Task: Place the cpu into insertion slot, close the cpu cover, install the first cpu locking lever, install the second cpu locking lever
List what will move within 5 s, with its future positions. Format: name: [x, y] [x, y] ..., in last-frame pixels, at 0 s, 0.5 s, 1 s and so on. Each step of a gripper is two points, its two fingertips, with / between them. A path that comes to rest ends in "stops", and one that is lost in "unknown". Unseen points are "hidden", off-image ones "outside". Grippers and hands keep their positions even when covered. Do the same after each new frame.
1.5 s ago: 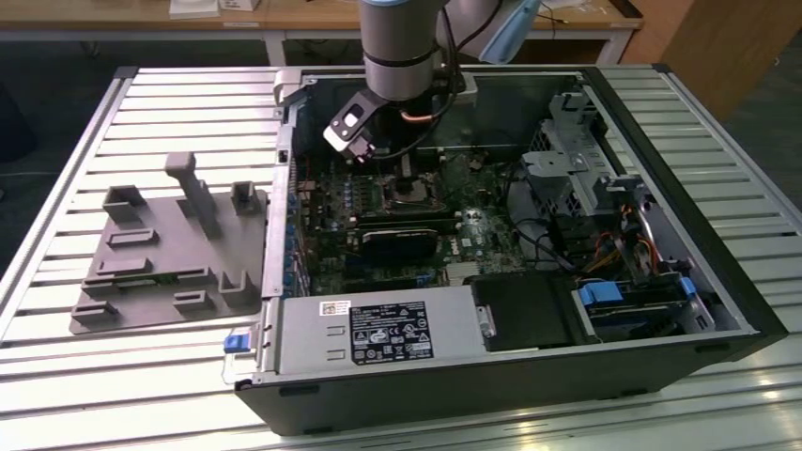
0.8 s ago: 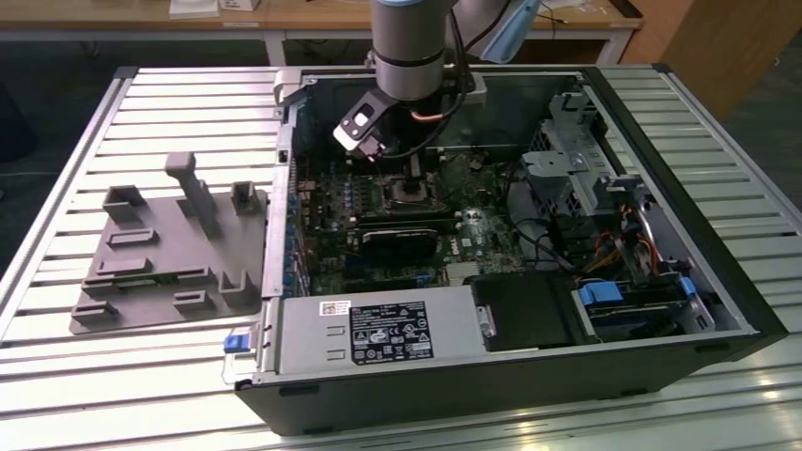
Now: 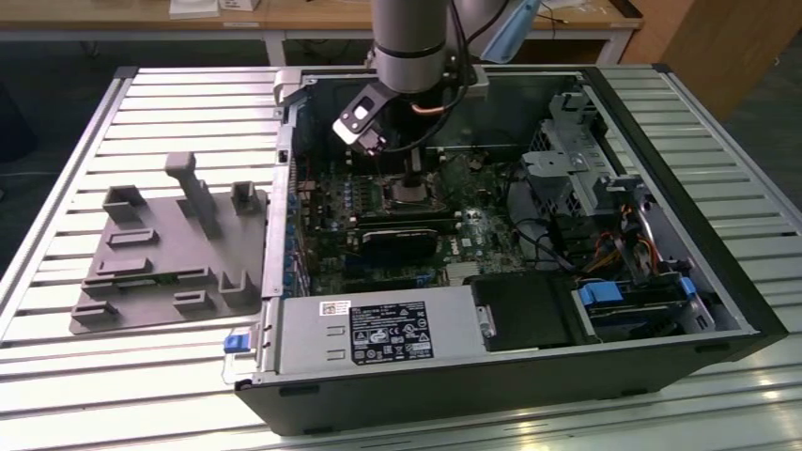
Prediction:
gripper: [411, 188]/[411, 188] [412, 184]/[412, 184] [413, 179]/[413, 179] [413, 177]/[413, 177] [413, 177]/[413, 177] [413, 177]/[413, 177] [413, 175]/[413, 175] [414, 171]/[414, 170] [414, 165]/[414, 165] stops

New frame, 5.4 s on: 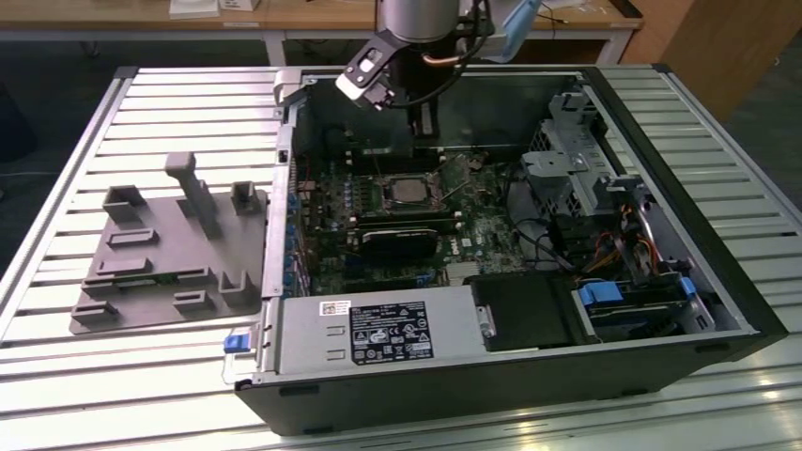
gripper: [420, 162]/[420, 162] [433, 161]/[433, 161] [446, 161]/[446, 161] [460, 160]/[460, 160] [471, 160]/[471, 160] [480, 160]/[480, 160] [481, 162]/[481, 162] [480, 166]/[480, 166] [479, 169]/[479, 169] stops

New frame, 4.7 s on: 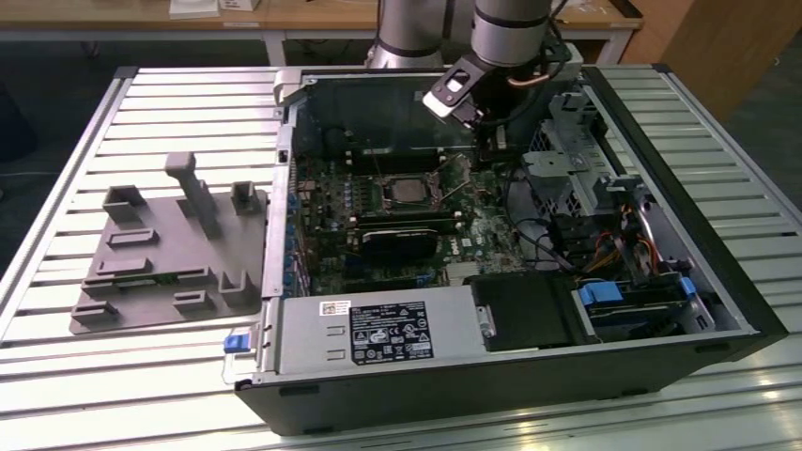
metal cpu locking lever: [455, 190] [455, 190] [455, 190] [455, 190] [454, 190] [450, 188] [447, 186] [443, 184] stops
gripper: [478, 173]/[478, 173] [477, 175]/[477, 175] [477, 176]/[477, 176] [476, 176]/[476, 176] [468, 177]/[468, 176] [460, 177]/[460, 177] [450, 177]/[450, 176] [446, 176]/[446, 176] [445, 176]/[445, 176] stops

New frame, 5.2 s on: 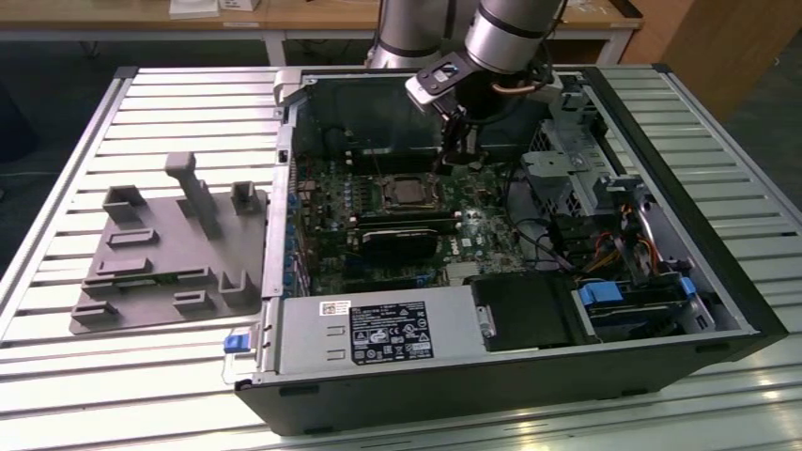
gripper: [439, 177]/[439, 177] [440, 178]/[440, 178] [438, 179]/[438, 179] [436, 180]/[436, 180] [439, 182]/[439, 182] [442, 183]/[442, 183] [442, 184]/[442, 184] [440, 185]/[440, 185] [435, 185]/[434, 185] [428, 186]/[428, 186] [422, 187]/[422, 187]

